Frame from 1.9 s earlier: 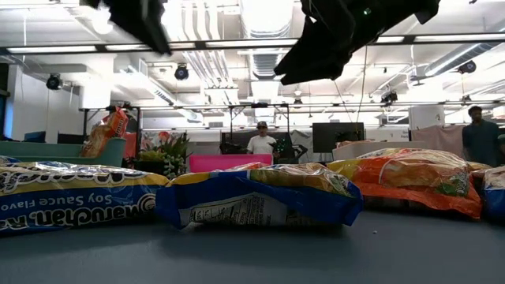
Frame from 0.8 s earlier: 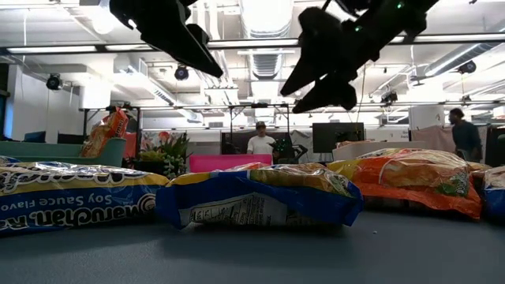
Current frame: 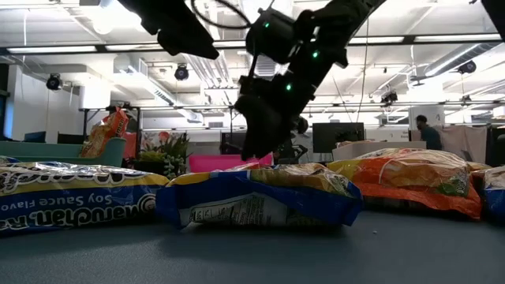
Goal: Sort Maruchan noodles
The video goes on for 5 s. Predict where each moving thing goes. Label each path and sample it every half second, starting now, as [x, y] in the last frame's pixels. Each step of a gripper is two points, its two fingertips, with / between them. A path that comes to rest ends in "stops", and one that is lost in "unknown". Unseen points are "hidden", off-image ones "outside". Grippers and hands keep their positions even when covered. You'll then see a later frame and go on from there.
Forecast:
robot's left gripper: [216, 55]/[211, 43] [211, 57]/[205, 46] [188, 42]/[184, 34] [197, 63]/[192, 56] [219, 108]/[211, 104] [242, 159]/[241, 162] [238, 151]/[238, 153] [221, 153]/[220, 154] [215, 163]/[214, 164] [218, 177]/[218, 178] [202, 193]/[202, 194]
robot's right gripper: [245, 159]/[257, 158] [246, 161]/[254, 160] [254, 168]/[255, 168] [250, 156]/[250, 156] [291, 132]/[291, 132] [288, 135]/[288, 135] [282, 133]/[282, 133] [278, 132]/[283, 139] [263, 134]/[282, 155] [259, 153]/[281, 174] [257, 150]/[279, 172]

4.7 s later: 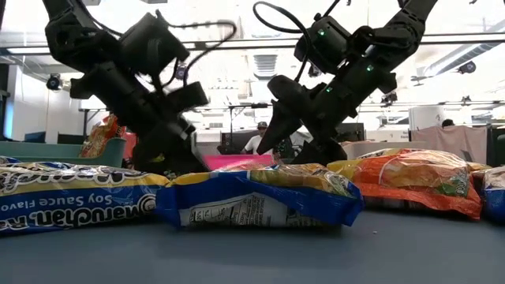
orange Maruchan ramen packet: [243, 174] [244, 174] [246, 173] [249, 171] [247, 166] [245, 164] [240, 153] [244, 127] [252, 109] [251, 104] [251, 102]
robot's left gripper: [211, 184]/[211, 185] [203, 192]/[202, 194] [219, 167]/[219, 168] [211, 201]/[211, 202] [211, 202]/[211, 203] [213, 201]/[213, 202] [213, 162]/[212, 162] [213, 76]/[213, 74] [221, 54]/[221, 51] [227, 73]/[229, 70] [235, 81]/[236, 80]
robot's right gripper: [259, 153]/[281, 174] [255, 148]/[277, 171] [256, 160]/[279, 181] [252, 155]/[274, 178] [228, 149]/[245, 180] [230, 155]/[241, 175] [232, 150]/[237, 160] [245, 116]/[249, 122] [250, 97]/[254, 99] stops

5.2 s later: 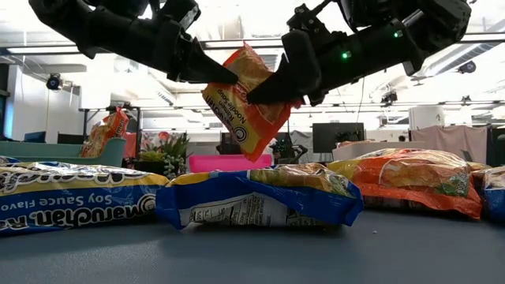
orange Maruchan ramen packet: [251, 102] [252, 100] [236, 71] [162, 42] [79, 47] [73, 80] [66, 114] [62, 138] [58, 154] stops
robot's left gripper: [236, 80]/[236, 79] [236, 77]/[236, 76] [231, 52]/[230, 51] [162, 3]/[158, 2] [81, 24]/[74, 22] [64, 82]/[58, 82] [68, 108]/[62, 109] [76, 110]/[69, 111] [86, 114]/[66, 117] [87, 114]/[60, 118] [86, 115]/[62, 117]
robot's right gripper: [249, 98]/[253, 100] [247, 83]/[255, 94] [275, 29]/[282, 53] [280, 33]/[287, 55] [279, 39]/[286, 60] [276, 46]/[284, 67] [275, 44]/[283, 65] [275, 45]/[284, 66] [276, 46]/[284, 67] [277, 48]/[285, 69] [275, 43]/[283, 65]

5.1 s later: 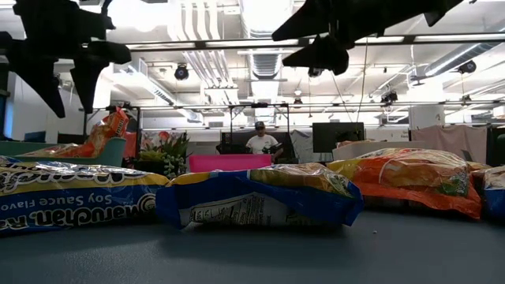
orange Maruchan ramen packet: hidden hidden hidden hidden hidden hidden hidden hidden hidden [275, 170] [236, 161]
robot's left gripper: [89, 114]/[66, 117] [93, 108]/[72, 109] [139, 35]/[128, 30] [154, 45]/[151, 43] [171, 38]/[168, 37] [175, 50]/[173, 49] [176, 50]/[173, 49] [176, 50]/[173, 49] [176, 48]/[174, 47] [180, 41]/[178, 40] [187, 25]/[185, 22]
robot's right gripper: [273, 40]/[282, 62] [278, 51]/[286, 72] [289, 57]/[293, 75] [291, 83]/[300, 99] [294, 92]/[305, 106] [302, 114]/[316, 123] [291, 160]/[302, 157] [299, 183]/[306, 174] [300, 177]/[300, 177] [275, 166]/[275, 166] [237, 144]/[241, 147]

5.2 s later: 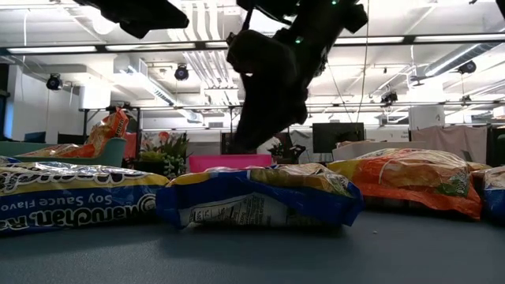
orange Maruchan ramen packet: [239, 177] [238, 176] [238, 175] [239, 174] [235, 167] [233, 167] [227, 165] [230, 147] [234, 124] stops
robot's left gripper: [188, 23]/[186, 20] [212, 88]/[211, 88] [210, 161]/[210, 162] [202, 182]/[201, 183] [187, 196]/[186, 197] [188, 195]/[187, 197] [190, 189]/[189, 190] [194, 121]/[193, 121] [113, 97]/[109, 95] [83, 134]/[74, 134] [87, 150]/[79, 153]
robot's right gripper: [240, 143]/[248, 148] [281, 121]/[294, 136] [269, 145]/[290, 165] [258, 150]/[282, 173] [245, 145]/[268, 171] [221, 155]/[242, 184] [223, 159]/[232, 173] [230, 126]/[236, 136] [232, 105]/[238, 115] stops

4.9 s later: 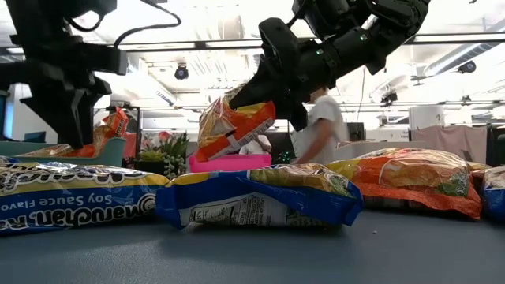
orange Maruchan ramen packet: [60, 156] [54, 154] [46, 151] [30, 139] [30, 139] [32, 139] [30, 139] stops
orange Maruchan ramen packet: [235, 126] [235, 126] [232, 121] [217, 93] [146, 79] [96, 105] [91, 115] [86, 125] [82, 132] [84, 131] [86, 129]
robot's left gripper: [88, 146]/[80, 148] [83, 162]/[80, 164] [83, 142]/[83, 142] [63, 122]/[63, 122] [63, 118]/[63, 118] [66, 111]/[66, 111] [66, 109]/[66, 109] [80, 75]/[80, 75] [99, 59]/[99, 59] outside outside
robot's right gripper: [232, 106]/[237, 116] [232, 106]/[237, 116] [231, 103]/[236, 113] [218, 76]/[223, 87] [155, 58]/[163, 69] [107, 85]/[119, 92] [83, 106]/[107, 114] [81, 106]/[102, 113] [90, 107]/[96, 109] [91, 98]/[91, 98] [87, 83]/[87, 83]

